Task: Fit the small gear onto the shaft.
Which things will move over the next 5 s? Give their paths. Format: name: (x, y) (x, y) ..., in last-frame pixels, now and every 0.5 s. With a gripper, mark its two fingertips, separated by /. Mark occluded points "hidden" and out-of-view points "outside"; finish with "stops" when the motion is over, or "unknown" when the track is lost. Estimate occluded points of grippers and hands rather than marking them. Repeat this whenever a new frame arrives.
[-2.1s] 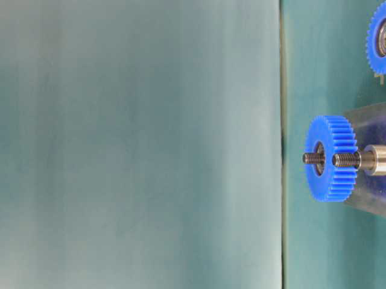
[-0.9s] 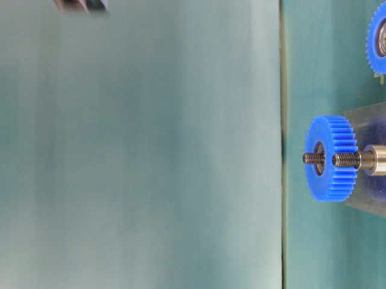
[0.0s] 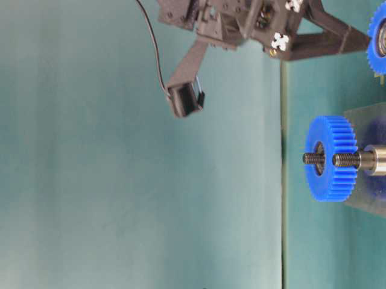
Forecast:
small blue gear: (384, 37) (384, 37) (383, 36) (329, 86) (310, 146) (334, 163) (345, 162) (351, 160) (349, 161) (351, 160) (354, 161)
right gripper: (370, 42)/(368, 40) (382, 37)/(380, 35) (385, 35)/(383, 32) (324, 83)/(321, 81) (300, 141)/(297, 139) (324, 159)/(321, 157) (331, 161)/(323, 153) (328, 169)/(320, 160) (320, 178)/(318, 176) (320, 152)/(317, 150) (324, 139)/(322, 137)
left gripper: outside (201, 286)/(205, 288) (201, 286)/(205, 288) (199, 285)/(203, 287) (197, 284)/(202, 286) (196, 283)/(200, 286) (194, 282)/(199, 285) (193, 281)/(198, 284) (191, 281)/(197, 284) (190, 280)/(197, 283) (189, 279)/(197, 282)

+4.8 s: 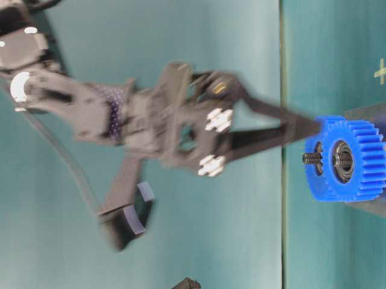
right gripper: (320, 127)/(318, 125) (331, 161)/(329, 159) (350, 129)/(347, 127) (302, 169)/(300, 167) (331, 134)/(328, 132) (304, 98)/(301, 96) (264, 69)/(262, 67) (248, 42)/(246, 40) (231, 14)/(229, 12) outside outside
left gripper: (189, 279)/(197, 282) (189, 279)/(197, 282) (189, 279)/(197, 282) (189, 279)/(197, 282) (189, 279)/(197, 282) (190, 279)/(198, 282) (188, 278)/(196, 282) (182, 279)/(190, 283) (175, 283)/(182, 285) outside outside

